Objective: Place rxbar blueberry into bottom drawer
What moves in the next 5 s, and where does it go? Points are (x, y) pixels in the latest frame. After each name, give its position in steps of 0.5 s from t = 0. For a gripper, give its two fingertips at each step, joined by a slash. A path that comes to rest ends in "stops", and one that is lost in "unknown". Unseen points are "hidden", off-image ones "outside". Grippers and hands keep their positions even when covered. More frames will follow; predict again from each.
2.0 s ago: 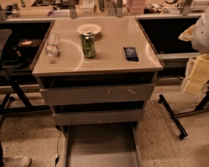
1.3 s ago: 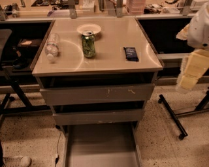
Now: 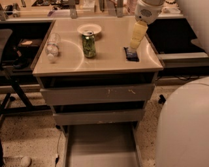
robot gripper with yellow fingers: (132, 51)/(138, 30) (126, 53)/(133, 34) (123, 55)/(131, 38) (122, 57)/(131, 41) (121, 59)/(130, 44) (120, 61)/(130, 46) (122, 63)/(132, 48) (126, 61)/(131, 51) (127, 60)/(130, 53) (129, 59)/(131, 54) (132, 59)/(134, 54)

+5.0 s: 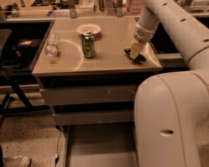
dark blue rxbar blueberry snack bar: (135, 55) (144, 62) (147, 68) (147, 77) (147, 97) (145, 100) (141, 113) (136, 125) (129, 135) (121, 142) (116, 149)
robot gripper with yellow fingers: (132, 59)/(134, 54) (141, 66)/(143, 62) (144, 71)/(146, 67) (144, 80)/(146, 76) (143, 99)/(145, 95) (142, 103)/(144, 99) (138, 116)/(140, 112) (133, 128)/(135, 124) (125, 137)/(127, 133) (118, 144)/(120, 141) (114, 151)/(116, 147)

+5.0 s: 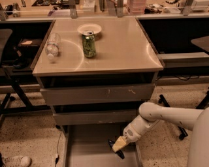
dark blue rxbar blueberry snack bar: (116, 149) (111, 150) (107, 151) (106, 152) (104, 152) (103, 153) (101, 153) (101, 150) (101, 149) stops
robot gripper with yellow fingers: (114, 151)/(116, 147) (109, 151)/(111, 148) (105, 151)/(107, 149) (104, 152)/(106, 150) (103, 153)/(104, 150) (101, 153)/(102, 150) (99, 153)/(100, 151) (99, 150)/(101, 148) (99, 148)/(101, 146) (99, 147)/(101, 145) (98, 147)/(100, 145)

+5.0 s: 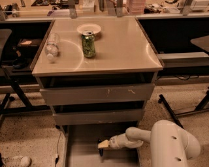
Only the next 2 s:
dark blue rxbar blueberry snack bar: (101, 147) (99, 152) stops
robot gripper with yellow fingers: (98, 147)/(100, 145) (96, 145)/(100, 146) (95, 144)/(100, 147) (103, 141)/(106, 144) (111, 138)/(114, 142)

